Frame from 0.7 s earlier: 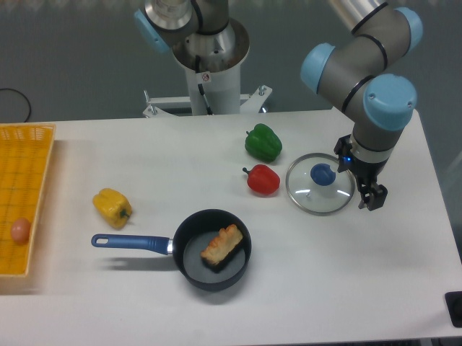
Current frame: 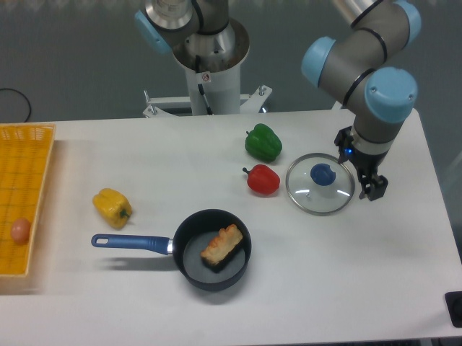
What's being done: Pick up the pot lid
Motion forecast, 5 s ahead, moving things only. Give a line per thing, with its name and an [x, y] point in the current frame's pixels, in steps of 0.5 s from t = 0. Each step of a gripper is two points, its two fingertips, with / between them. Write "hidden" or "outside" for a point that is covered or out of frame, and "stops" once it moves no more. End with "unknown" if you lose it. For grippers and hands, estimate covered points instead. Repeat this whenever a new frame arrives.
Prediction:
gripper: [362, 193]/[342, 161] [370, 171]/[347, 141] [356, 176]/[332, 148] [333, 180]/[313, 152] [332, 178]/[312, 150] [332, 182]/[312, 154] [335, 189]/[316, 162] [333, 191]/[313, 163] stops

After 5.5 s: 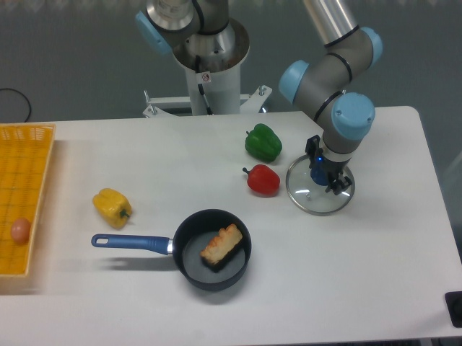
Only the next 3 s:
glass pot lid with blue knob: [320, 184] [321, 184] [324, 185] [328, 184] [331, 183] [328, 181] [333, 186]
gripper: [329, 189]/[313, 167] [328, 188]/[315, 169] [328, 188]/[315, 169] [334, 189]/[321, 171] [337, 185]/[325, 164] [333, 186]/[321, 164] [340, 190]/[328, 168]

